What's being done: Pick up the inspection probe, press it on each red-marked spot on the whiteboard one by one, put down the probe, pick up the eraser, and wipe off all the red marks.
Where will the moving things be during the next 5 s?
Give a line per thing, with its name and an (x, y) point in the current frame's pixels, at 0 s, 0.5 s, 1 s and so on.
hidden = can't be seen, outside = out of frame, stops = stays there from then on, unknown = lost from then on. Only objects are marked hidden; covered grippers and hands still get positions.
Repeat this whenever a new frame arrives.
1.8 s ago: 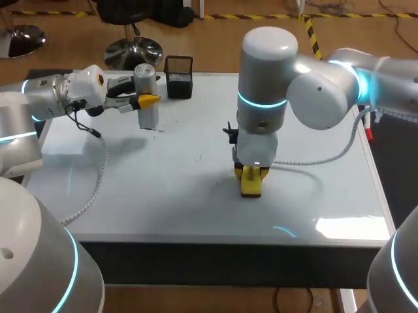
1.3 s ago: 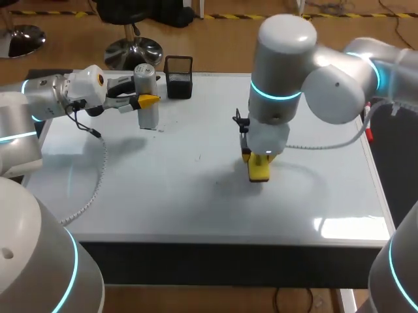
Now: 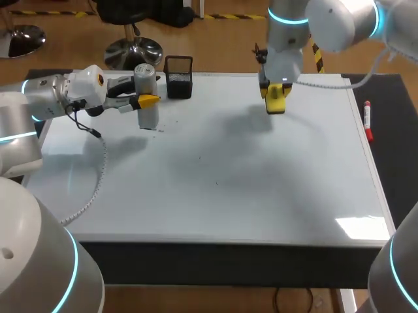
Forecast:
yellow whiteboard eraser: (274, 98) (258, 83) (242, 72) (229, 74) (221, 78) (221, 82) stops
robot's right gripper: (275, 95) (263, 74) (240, 68) (226, 70) (221, 77) (221, 81) (223, 83) (228, 80) (241, 69) (260, 58) (285, 45)

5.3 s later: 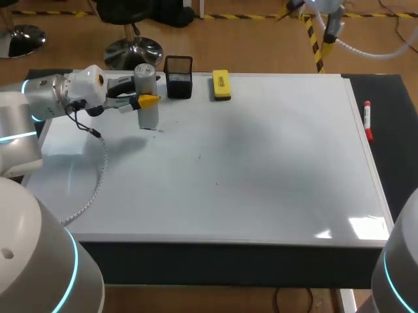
gray cylindrical inspection probe: (147, 97) (147, 97) (147, 97) (148, 95) (151, 89) (158, 67) (169, 44) (177, 37) (181, 40) (180, 45) (178, 52)
robot's left gripper: (154, 86) (154, 86) (154, 86) (154, 86) (156, 82) (165, 58) (178, 31) (186, 25) (189, 28) (186, 34) (185, 40)
robot's right gripper: (301, 39) (318, 35) (325, 38) stops

